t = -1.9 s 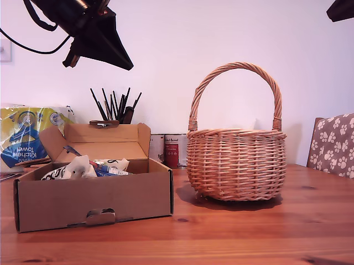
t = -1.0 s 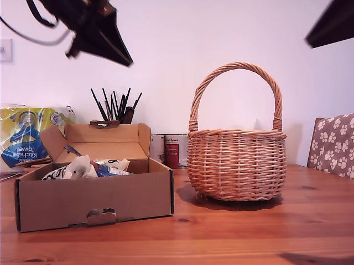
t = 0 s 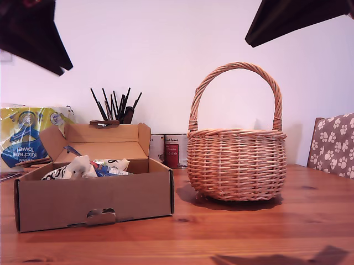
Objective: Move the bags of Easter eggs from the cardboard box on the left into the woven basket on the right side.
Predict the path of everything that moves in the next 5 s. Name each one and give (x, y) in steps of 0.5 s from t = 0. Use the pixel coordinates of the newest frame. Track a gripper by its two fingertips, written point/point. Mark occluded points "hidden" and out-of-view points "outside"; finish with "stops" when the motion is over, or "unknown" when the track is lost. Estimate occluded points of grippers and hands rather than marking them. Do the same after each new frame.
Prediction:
blue bag of mini eggs: (106, 177) (106, 177) (108, 176) (117, 180) (121, 172) (124, 123) (171, 59) (217, 62) (231, 100) (238, 115) (226, 112)
robot's left gripper: (62, 74)/(68, 70) (64, 132)/(99, 125) (74, 180)/(114, 169) (112, 199)/(143, 188) (131, 193)/(136, 191) (120, 130)/(123, 129) (157, 47)/(158, 46) (224, 58)/(226, 58) (235, 111)/(236, 111) (234, 80)/(253, 78) (220, 82)/(221, 82)
robot's right gripper: (240, 47)/(241, 47) (241, 44)/(242, 44) (241, 44)/(242, 45) (243, 47)/(244, 48) (246, 50)/(246, 50) (246, 50)/(247, 50) (263, 12)/(263, 12) outside outside stops

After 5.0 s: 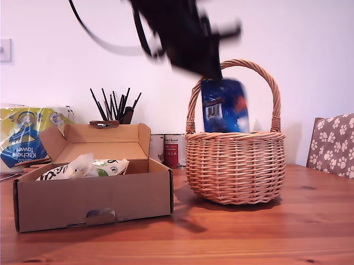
white bag with black lettering: (70, 177) (70, 177) (70, 177) (70, 177) (70, 177) (70, 178) (69, 180) (69, 177) (87, 126) (146, 73) (193, 54)
robot's left gripper: (220, 82)/(221, 82) (217, 57)/(218, 57) (178, 55)/(178, 55) (88, 77)/(88, 77) (74, 111)/(84, 115) (75, 151)/(80, 162) (67, 175)/(72, 187) (77, 181)/(78, 184) (87, 143)/(87, 144) (132, 63)/(132, 63) (197, 40)/(198, 40)

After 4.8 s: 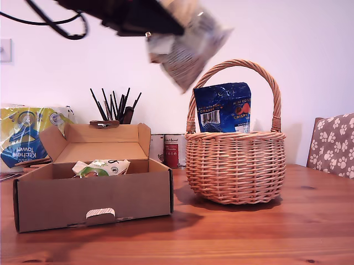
blue bag of mini eggs: (223, 115) (220, 120) (217, 124) (215, 129) (215, 134) stops
white bag with black lettering: (187, 43) (203, 69) (219, 96) (233, 119) (242, 128) (243, 132) stops
robot's left gripper: (177, 35)/(178, 34) (216, 67)/(217, 67) (229, 103)/(230, 103) (228, 119)/(229, 119) (242, 126)/(243, 126) (222, 120)/(239, 125) (206, 72)/(223, 75) (193, 73)/(194, 73) (109, 101)/(109, 101) (89, 122)/(110, 126) (91, 152)/(122, 158)

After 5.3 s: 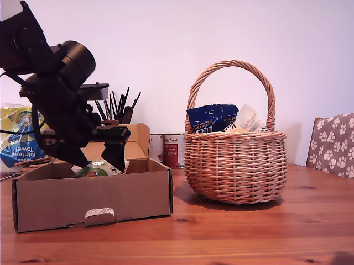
green and white bag of truffle eggs: (102, 174) (103, 178) (106, 159) (122, 114) (162, 90) (213, 85) (237, 109) (232, 113) stops
robot's left gripper: (89, 167)/(122, 169) (95, 179)/(114, 181) (107, 171)/(112, 171) (113, 105)/(116, 104) (177, 58)/(181, 56) (228, 49)/(232, 48) (241, 63)/(245, 63) (246, 98)/(250, 99) (236, 49)/(240, 49) (195, 7)/(196, 7) (116, 31)/(116, 31)

